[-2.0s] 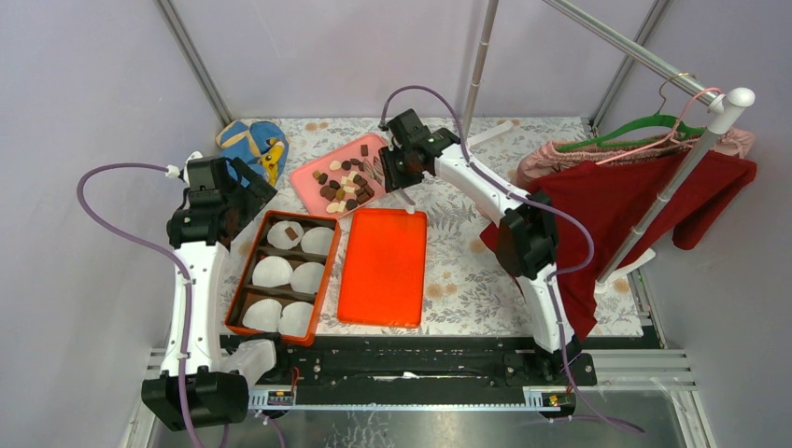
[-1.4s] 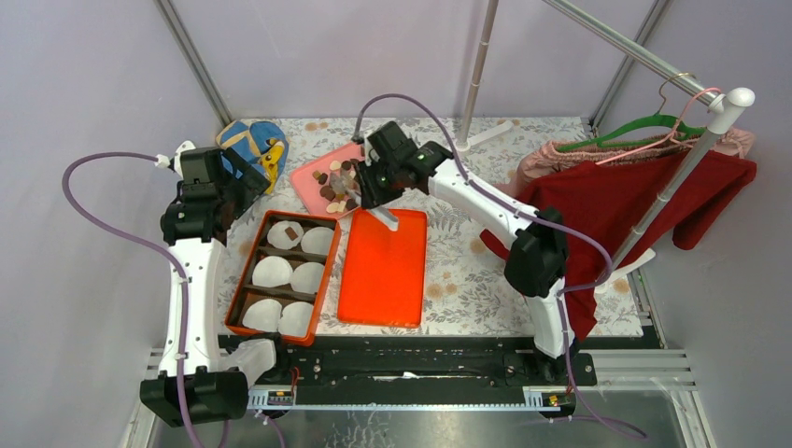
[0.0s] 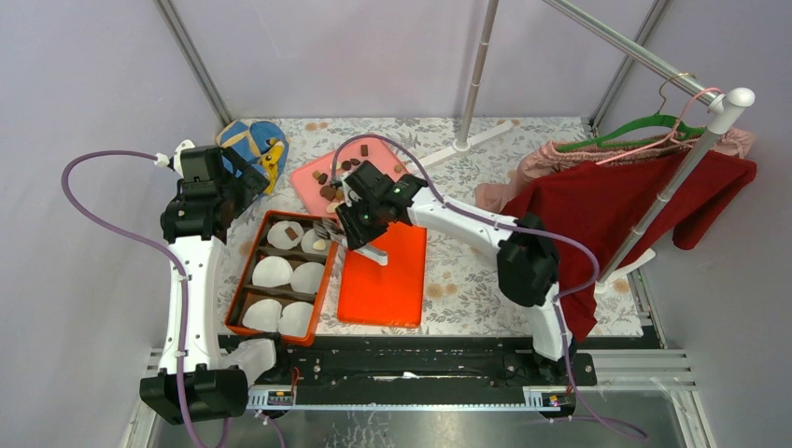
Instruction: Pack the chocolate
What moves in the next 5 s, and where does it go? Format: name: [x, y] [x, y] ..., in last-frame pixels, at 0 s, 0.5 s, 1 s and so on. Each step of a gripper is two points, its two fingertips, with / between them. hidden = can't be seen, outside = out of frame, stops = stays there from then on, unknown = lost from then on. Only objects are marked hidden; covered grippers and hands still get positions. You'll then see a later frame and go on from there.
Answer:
metal tongs: [351, 243] [415, 214] [461, 236] [453, 244] [454, 241] [447, 213] [418, 206] [421, 222] [459, 216] [463, 214] [466, 219]
robot's left gripper: [232, 209]/[260, 181] [233, 209]/[261, 181] [238, 212]/[266, 184] [239, 212]/[267, 184] [245, 211]/[273, 184] [261, 230]/[290, 208] [262, 233]/[292, 212] [313, 198]/[345, 187] [337, 242]/[371, 236] [343, 257]/[376, 253] [352, 258]/[384, 255]
robot's right gripper: [350, 247]/[359, 241] [423, 217]/[433, 214] [457, 241]/[468, 239] [450, 249]/[466, 245] [451, 245]/[458, 244] [445, 223]/[451, 221] [407, 222]/[412, 219] [418, 233]/[424, 230] [458, 225]/[464, 224] [460, 225]/[466, 224] [463, 230]/[469, 228]

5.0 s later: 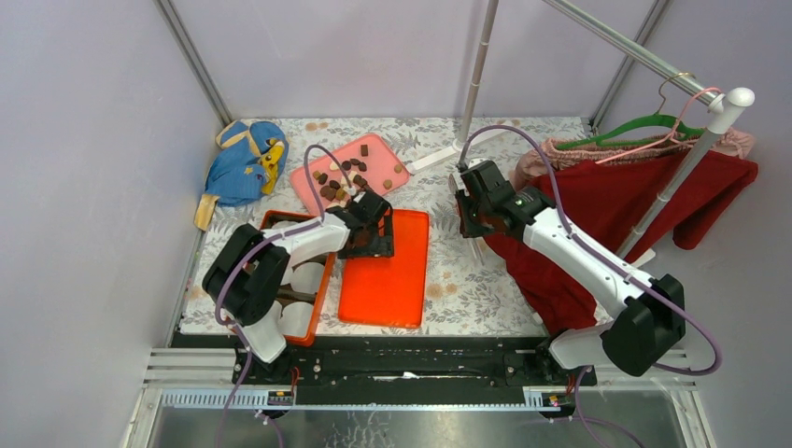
flat orange lid: [384, 267] [385, 269] [395, 272] [403, 275] [443, 290] [459, 296] stops
pink tray of chocolates: [350, 177] [350, 177] [350, 177] [350, 177] [350, 177] [350, 177] [350, 177] [351, 178] [354, 184] [358, 194] [362, 205]
metal tongs: [467, 219] [486, 212] [491, 211] [489, 210] [489, 210] [489, 210] [486, 211] [481, 213] [479, 213] [476, 212] [471, 212]
robot's left gripper: [354, 258]/[386, 256] [420, 268]/[451, 272] [360, 232]/[392, 225] [355, 249]/[386, 244] [412, 263]/[443, 263] [389, 201]/[419, 195] [394, 174]/[422, 165] [397, 180]/[423, 171] [390, 199]/[417, 190] [383, 223]/[412, 219] [380, 247]/[410, 250]
robot's right gripper: [463, 230]/[470, 228] [483, 220]/[490, 219] [487, 217]/[494, 216] [484, 218]/[491, 216] [484, 217]/[491, 216] [484, 217]/[491, 216] [481, 219]/[488, 218] [477, 222]/[484, 220] [475, 222]/[481, 220] [472, 221]/[479, 220] [468, 219]/[475, 218]

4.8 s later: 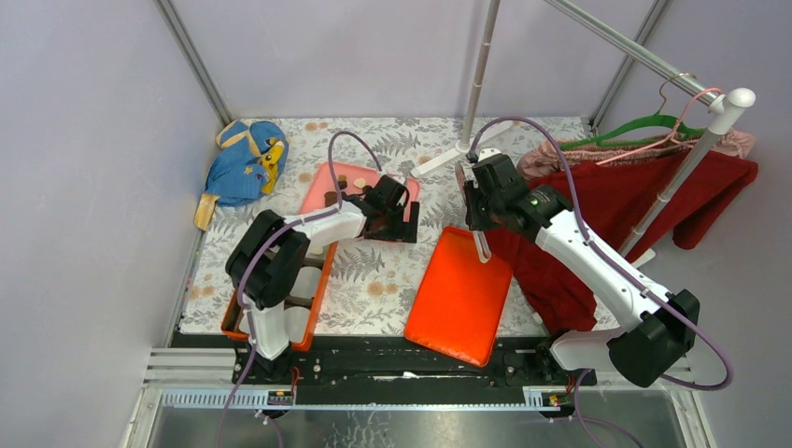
orange box with paper cups: [280, 282] [276, 285] [278, 285] [278, 285] [278, 285] [276, 282] [274, 263] [274, 262] [282, 261] [291, 259] [301, 257]
metal tongs: [473, 212] [468, 213] [446, 221] [410, 236] stops
white chocolate piece: [316, 249] hidden [313, 250] hidden [313, 250] [309, 246] [296, 225] [296, 224] [297, 222] [299, 220] [301, 217]
robot's left gripper: [383, 239]/[413, 241] [375, 256]/[406, 260] [322, 222]/[356, 213] [311, 252]/[343, 239] [328, 242]/[358, 229] [322, 226]/[351, 212] [301, 203]/[327, 185] [234, 226]/[257, 199] [222, 275]/[238, 244] [242, 289]/[256, 256] [275, 293]/[292, 261]
robot's right gripper: [469, 220]/[476, 219] [465, 220]/[471, 219] [442, 229]/[448, 228] [408, 245]/[415, 242] stops

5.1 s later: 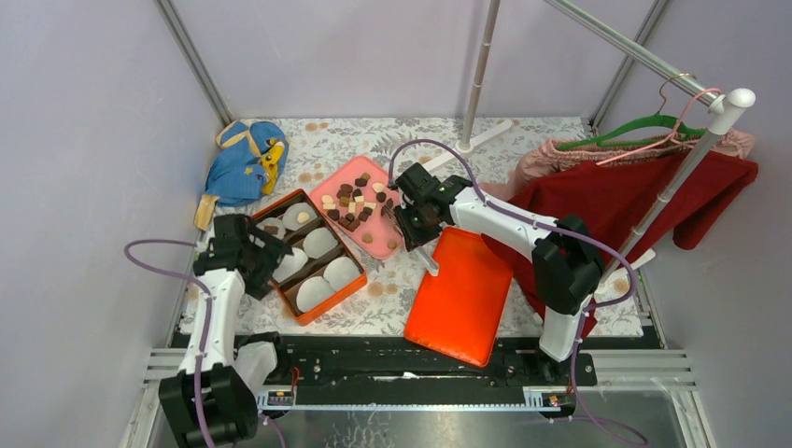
metal tongs: [411, 238] [404, 246] [396, 254] [395, 246] [394, 237] [352, 229] [329, 253] [321, 271] [321, 271] [342, 236] [405, 227]
round caramel chocolate: [368, 236] [368, 236] [368, 236] [368, 227] [366, 219] [324, 203] [296, 236] [288, 261] stops
robot's left gripper: [273, 285]/[291, 254] [267, 233]/[292, 208] [271, 228]/[297, 205] [272, 229]/[298, 206] [269, 226]/[295, 204] [253, 213]/[281, 189] [233, 213]/[261, 185] [233, 214]/[261, 187] [234, 218]/[262, 189] [240, 213]/[266, 184] [247, 215]/[272, 186]
robot's right gripper: [409, 249]/[416, 245] [409, 251]/[417, 246] [396, 263]/[407, 257] [390, 258]/[398, 252] [393, 250]/[402, 244] [355, 236]/[364, 230] [326, 280]/[333, 272] [321, 282]/[329, 275] [320, 283]/[328, 274] [338, 250]/[346, 243] [413, 239]/[424, 234]

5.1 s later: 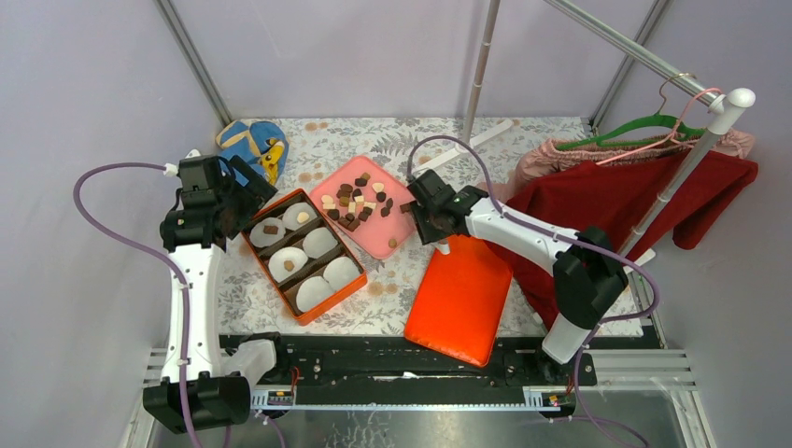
metal tongs: [426, 228] [423, 225] [420, 222] [421, 215] [381, 231] [346, 247] [345, 249] [356, 247] [383, 244] [410, 241] [410, 241]
brown rectangular chocolate: [406, 207] [406, 207] [406, 207] [400, 205] [355, 221] [319, 238] [320, 245] stops
robot's right gripper: [424, 238]/[435, 234] [420, 235]/[434, 229] [415, 229]/[428, 224] [415, 227]/[427, 222] [361, 234]/[372, 226] [343, 254]/[353, 247] [341, 256]/[353, 247] [351, 233]/[364, 224] [412, 228]/[427, 223] [401, 228]/[417, 222] [403, 229]/[419, 223]

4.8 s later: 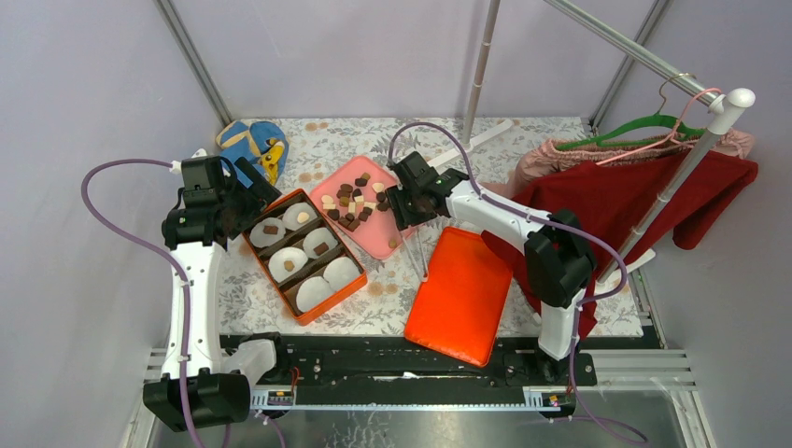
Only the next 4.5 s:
robot's right gripper: [399, 226]/[415, 220] [413, 240]/[427, 236] [416, 241]/[424, 239] [422, 243]/[422, 243] [444, 211]/[444, 211] [473, 195]/[473, 195] [467, 196]/[472, 198] [462, 193]/[481, 201] [451, 181]/[475, 191] [450, 195]/[469, 201]

